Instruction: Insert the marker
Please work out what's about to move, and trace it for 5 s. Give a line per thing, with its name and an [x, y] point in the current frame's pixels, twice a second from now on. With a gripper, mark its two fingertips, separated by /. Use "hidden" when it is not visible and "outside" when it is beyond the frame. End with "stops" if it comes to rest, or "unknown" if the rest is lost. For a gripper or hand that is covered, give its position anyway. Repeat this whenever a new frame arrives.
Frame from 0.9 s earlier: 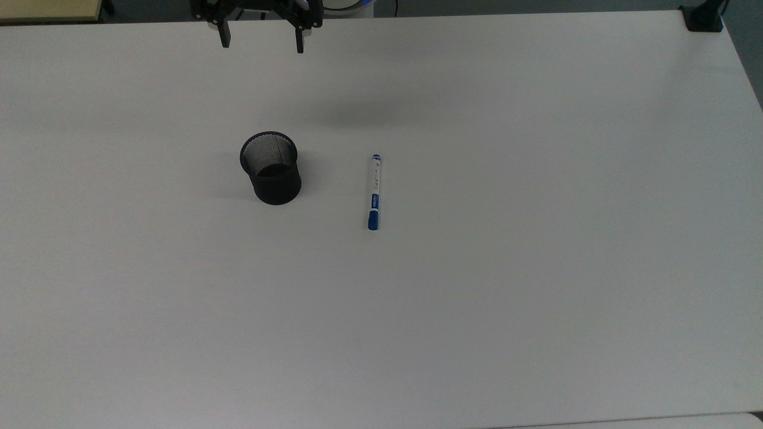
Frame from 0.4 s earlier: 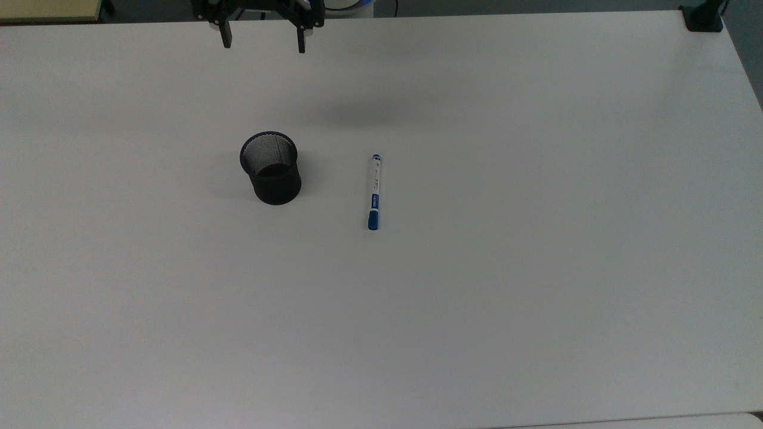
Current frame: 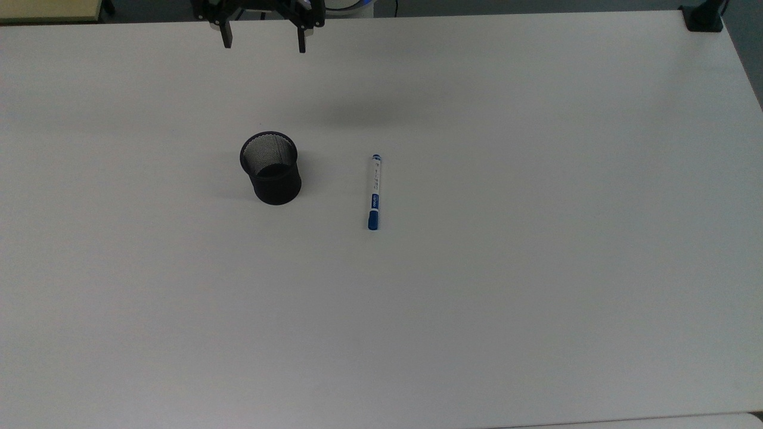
blue and white marker: [374, 192] [374, 192] [374, 192] [374, 192] [374, 192] [375, 194] [350, 178] [281, 127] [262, 145] [267, 162] [269, 170]
gripper: [233, 46]/[299, 49] [242, 60]/[305, 52] [313, 125]/[368, 118] [335, 181]/[386, 183] [352, 205]/[386, 209] [365, 215]/[382, 217] [355, 209]/[365, 211] [262, 137]/[273, 138] [240, 159]/[251, 160] [266, 193]/[276, 194] [233, 184]/[277, 189]

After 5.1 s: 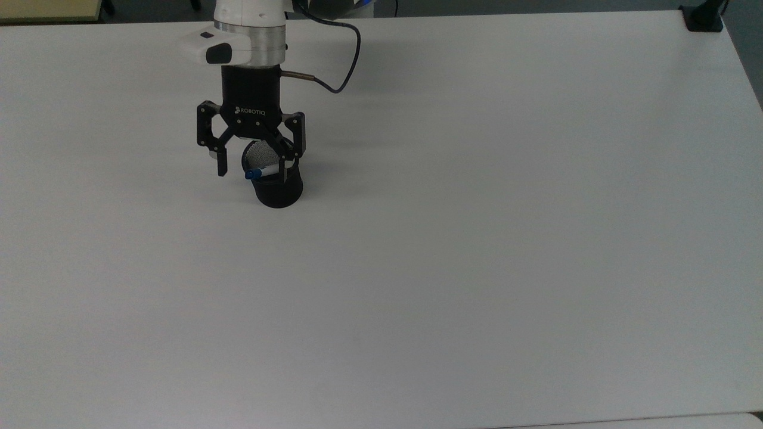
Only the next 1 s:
gripper: [227, 177]/[280, 184] [189, 94]/[250, 103] [188, 19]/[252, 27]

